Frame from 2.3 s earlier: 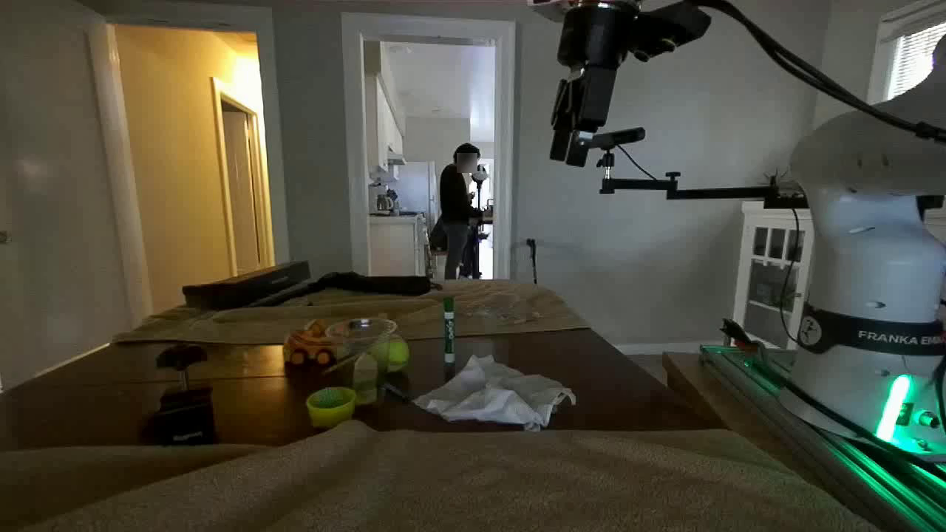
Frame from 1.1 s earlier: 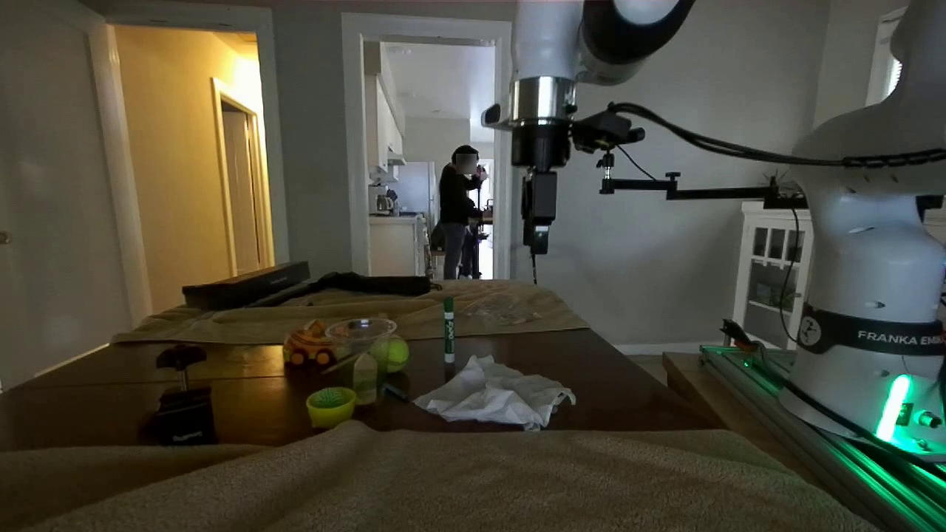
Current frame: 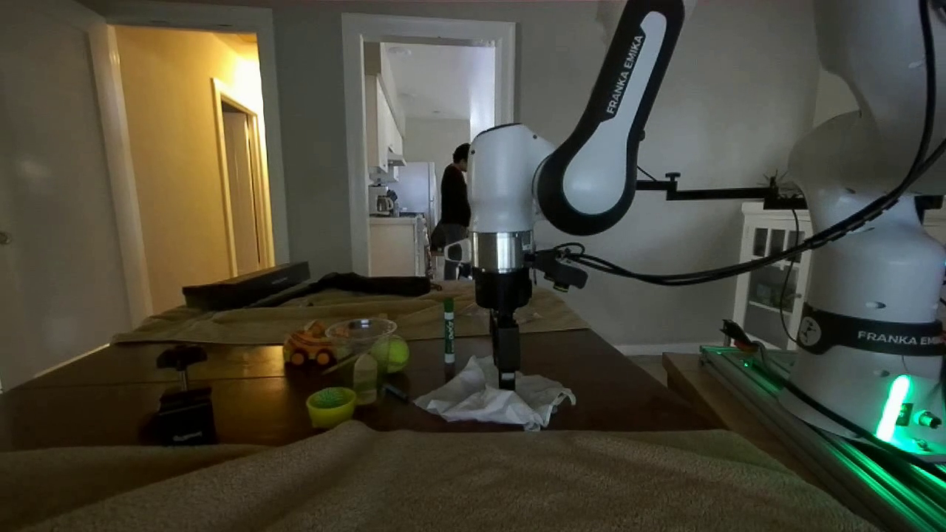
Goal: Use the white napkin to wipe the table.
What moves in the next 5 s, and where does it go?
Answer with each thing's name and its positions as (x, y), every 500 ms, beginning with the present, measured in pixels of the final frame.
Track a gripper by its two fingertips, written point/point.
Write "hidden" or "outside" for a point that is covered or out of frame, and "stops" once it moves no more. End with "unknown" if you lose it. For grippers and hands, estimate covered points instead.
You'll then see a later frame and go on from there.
white napkin: (495, 395) (513, 387) (530, 379) (547, 372) (543, 362) (540, 353) (534, 344) (517, 342) (500, 341) (498, 342) (514, 346)
gripper: (500, 364)/(506, 391) (492, 383)/(496, 405) (501, 397)/(503, 404) (541, 359)/(541, 360) (543, 312)/(542, 312) (543, 323)/(543, 324) (532, 345)/(532, 345) (495, 322)/(494, 322) (484, 322)/(483, 323) (485, 344)/(485, 345) (502, 350)/(501, 351)

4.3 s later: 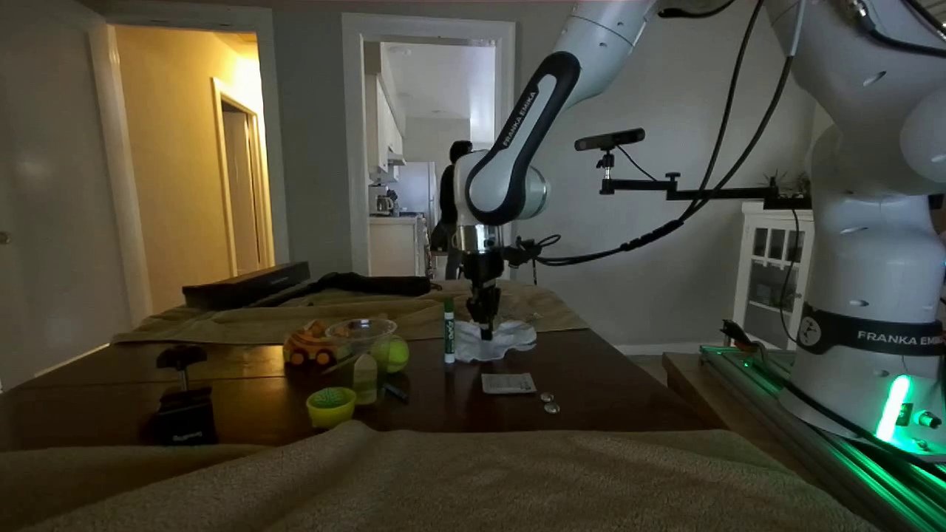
white napkin: (491, 340) (506, 344) (522, 349) (517, 340) (503, 341) (502, 347) (504, 342) (506, 337) (500, 338) (496, 346) (512, 350)
gripper: (488, 338)/(488, 338) (489, 348)/(489, 348) (518, 350)/(518, 351) (519, 336)/(519, 337) (497, 339)/(496, 339) (505, 351)/(505, 352) (533, 347)/(533, 348) (520, 332)/(519, 333) (496, 339)/(496, 339) (484, 347)/(484, 347) (515, 354)/(515, 355)

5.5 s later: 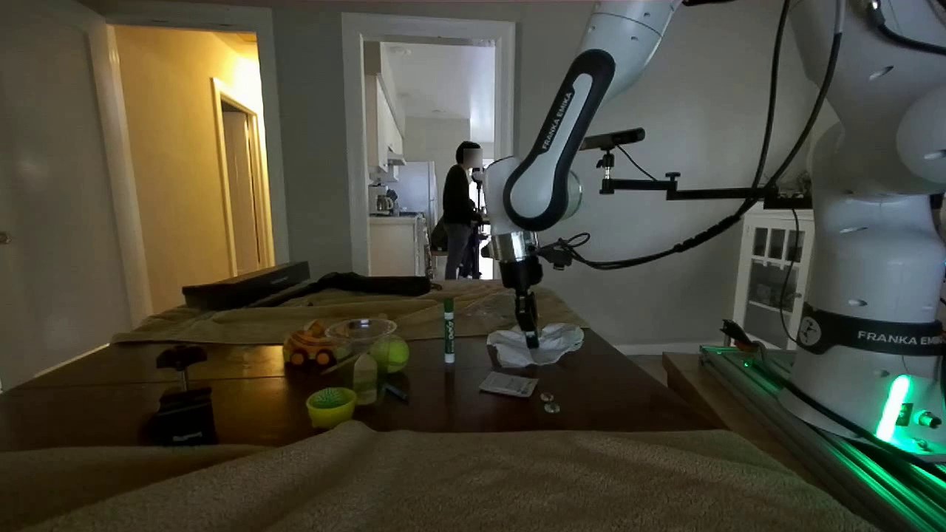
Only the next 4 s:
white napkin: (534, 344) (513, 336) (496, 334) (477, 333) (457, 333) (443, 337) stops
gripper: (533, 345)/(533, 345) (513, 331)/(513, 332) (494, 330)/(494, 330) (481, 329)/(481, 330) (459, 326)/(458, 326) (435, 299)/(430, 307) (440, 247)/(430, 254) (492, 246)/(487, 249) (530, 258)/(527, 266)

